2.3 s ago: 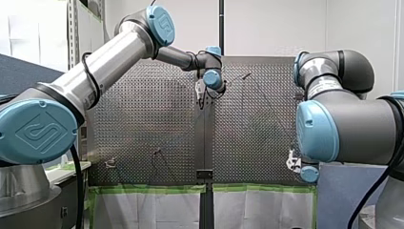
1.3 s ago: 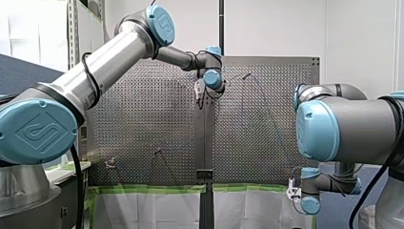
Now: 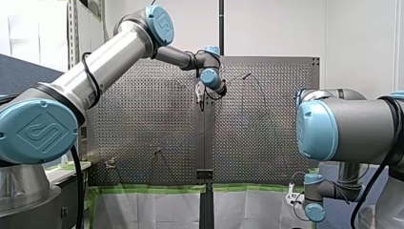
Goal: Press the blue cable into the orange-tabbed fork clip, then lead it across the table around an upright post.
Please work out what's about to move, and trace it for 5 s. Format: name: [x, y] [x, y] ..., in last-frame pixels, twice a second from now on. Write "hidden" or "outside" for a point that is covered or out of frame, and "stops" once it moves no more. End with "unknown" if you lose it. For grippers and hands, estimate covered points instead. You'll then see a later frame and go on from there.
robot's left gripper: [224, 90] [225, 81] [232, 78] [243, 74] [241, 70] [236, 74] [234, 76] [228, 78] [228, 78] [228, 78] [226, 70]

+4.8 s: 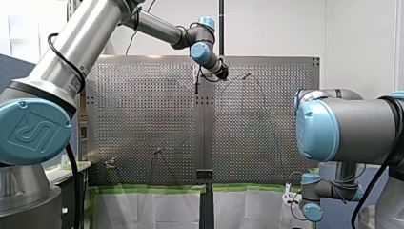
robot's left gripper: [226, 74] [222, 63] [213, 52] [207, 44] [208, 69] [207, 81] [202, 90] [193, 98] [187, 106] [183, 113] [177, 119]
robot's right gripper: [302, 195] [301, 195] [300, 195] [300, 195] [299, 195] [299, 195] [299, 195] [301, 194] [301, 187] [301, 186] [300, 179]

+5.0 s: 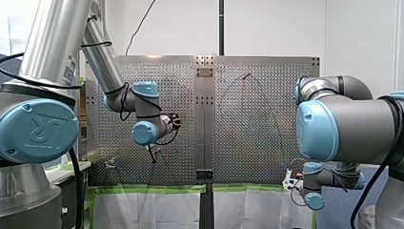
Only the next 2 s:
robot's left gripper: [177, 119] [171, 131] stops

